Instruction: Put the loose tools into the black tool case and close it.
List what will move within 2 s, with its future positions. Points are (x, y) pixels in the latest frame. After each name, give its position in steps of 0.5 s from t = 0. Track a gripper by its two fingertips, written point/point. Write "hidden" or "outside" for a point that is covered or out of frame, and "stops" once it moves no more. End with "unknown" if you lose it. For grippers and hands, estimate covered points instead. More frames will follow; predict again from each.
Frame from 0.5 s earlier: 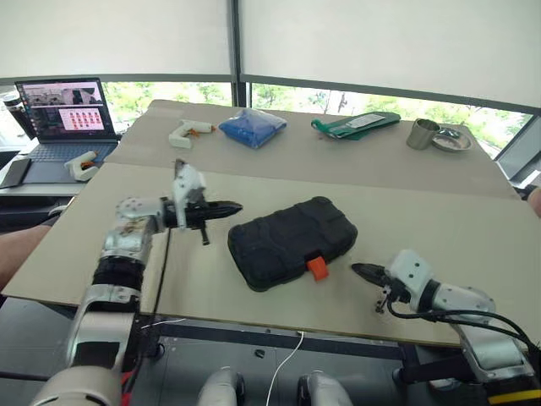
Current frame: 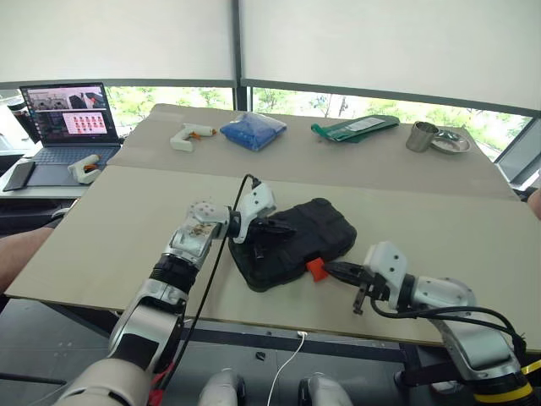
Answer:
left gripper: (296, 228)/(294, 232) (294, 230)/(292, 234) (292, 231)/(290, 234) (296, 234)/(294, 238) (299, 239)/(298, 243)
right gripper: (323, 265)/(323, 268) (309, 282)/(309, 284) (302, 280)/(302, 282) (303, 269)/(303, 272) (303, 249)/(302, 252)

